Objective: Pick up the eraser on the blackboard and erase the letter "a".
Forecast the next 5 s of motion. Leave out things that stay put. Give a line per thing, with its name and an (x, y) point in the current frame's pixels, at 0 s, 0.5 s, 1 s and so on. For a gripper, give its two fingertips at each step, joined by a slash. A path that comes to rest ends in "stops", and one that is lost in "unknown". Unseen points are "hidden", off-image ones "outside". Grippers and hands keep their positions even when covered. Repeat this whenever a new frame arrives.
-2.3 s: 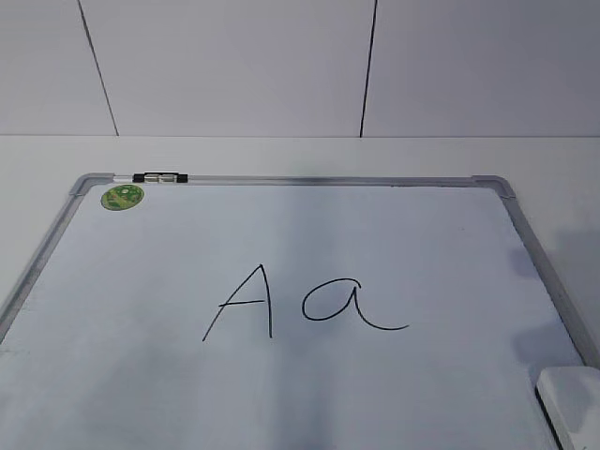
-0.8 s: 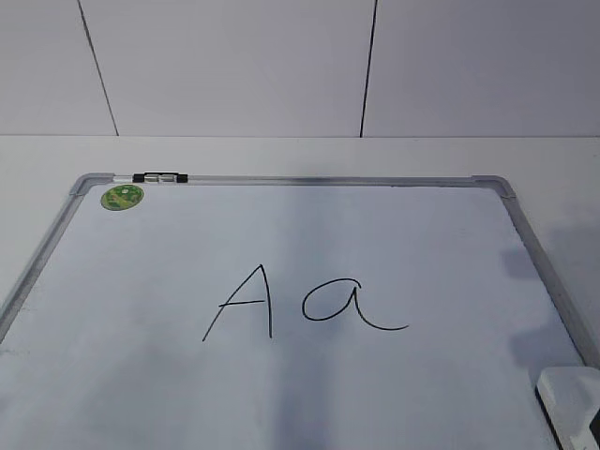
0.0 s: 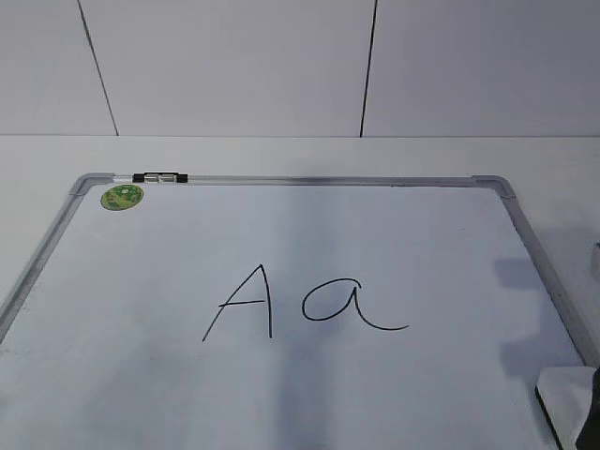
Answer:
robot's right gripper: outside outside outside (591, 448)/outside outside outside outside outside outside outside outside

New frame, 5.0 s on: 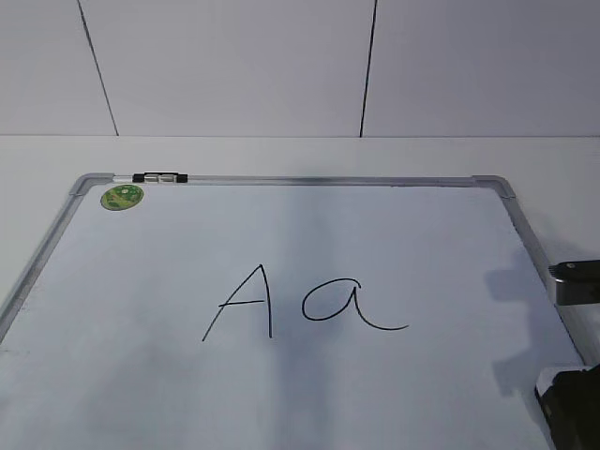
white eraser: (597, 435) (597, 435) (598, 425) (594, 391) (583, 345) (573, 304) stops
robot's left gripper: outside outside outside outside outside outside outside (7, 213)/(42, 214) (48, 235)/(77, 237) (62, 250)/(85, 251) (72, 260)/(84, 261)
robot's right gripper: outside outside outside (589, 420)/outside (573, 346)/outside (543, 303)/outside stops

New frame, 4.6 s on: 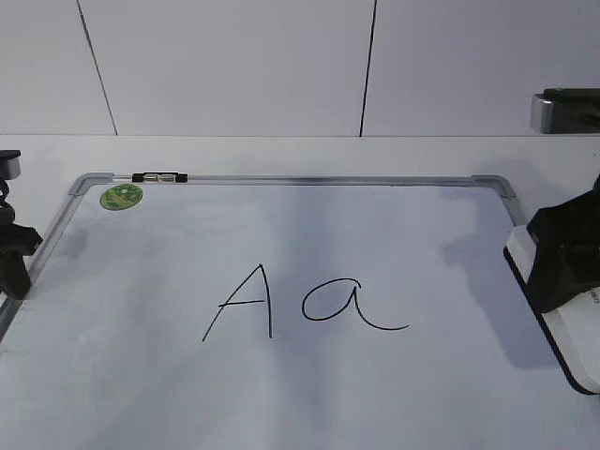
white eraser: (572, 306) (571, 306) (570, 306) (513, 312) (438, 319) (363, 325) (346, 332) (351, 339) (351, 331) (372, 308) (357, 316)
robot's left gripper: (64, 256)/(85, 258) (75, 259)/(82, 260) (77, 259)/(81, 259) stops
robot's right gripper: (544, 305)/outside (545, 305)/outside (545, 306)/outside (462, 298)/(517, 279) (361, 292)/(406, 270) (317, 320)/(360, 298) (307, 331)/(350, 306) (317, 342)/(360, 313) (321, 331)/(363, 300) (366, 290)/(409, 271) (321, 321)/(363, 292)

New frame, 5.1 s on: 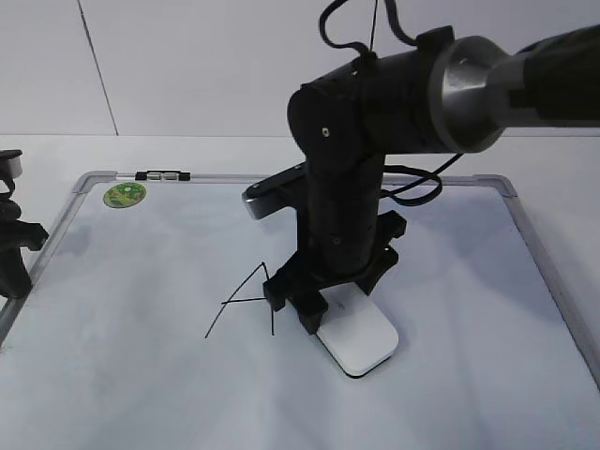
white eraser: (345, 324) (373, 304) (421, 270) (468, 239) (520, 276) (546, 281) (550, 275) (542, 283) (536, 288) stops
robot's left gripper: (80, 257)/(82, 257) (75, 257)/(77, 257) (74, 257)/(76, 257) (73, 257)/(75, 257) (72, 257)/(74, 257) (72, 258)/(74, 257) (72, 258)/(74, 257) (72, 258)/(74, 257) (71, 258)/(74, 258) (71, 258)/(74, 258) (64, 257)/(75, 257)
robot's right gripper: (309, 330)/(351, 299) (343, 305)/(386, 281) (395, 275)/(438, 257) (428, 231)/(478, 216) (498, 270)/(554, 259) (522, 271)/(580, 266) (519, 265)/(576, 259) (509, 285)/(564, 279) (497, 286)/(556, 280) (512, 253)/(574, 245) (560, 195)/outside

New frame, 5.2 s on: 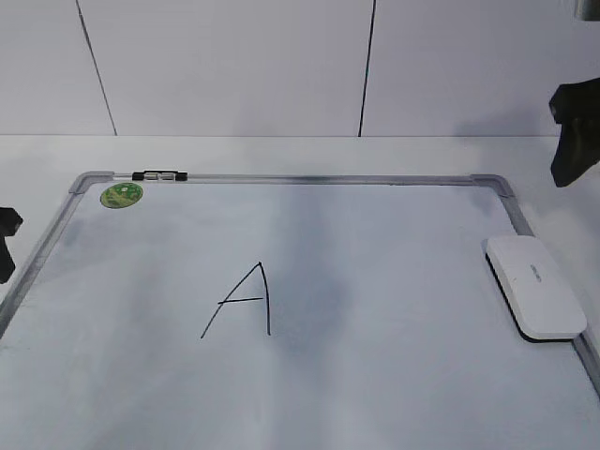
robot's left gripper: (49, 241)/(72, 242) outside/(31, 181) outside outside outside outside outside outside outside outside outside
robot's right gripper: (564, 179)/outside outside outside outside outside outside outside outside outside outside outside

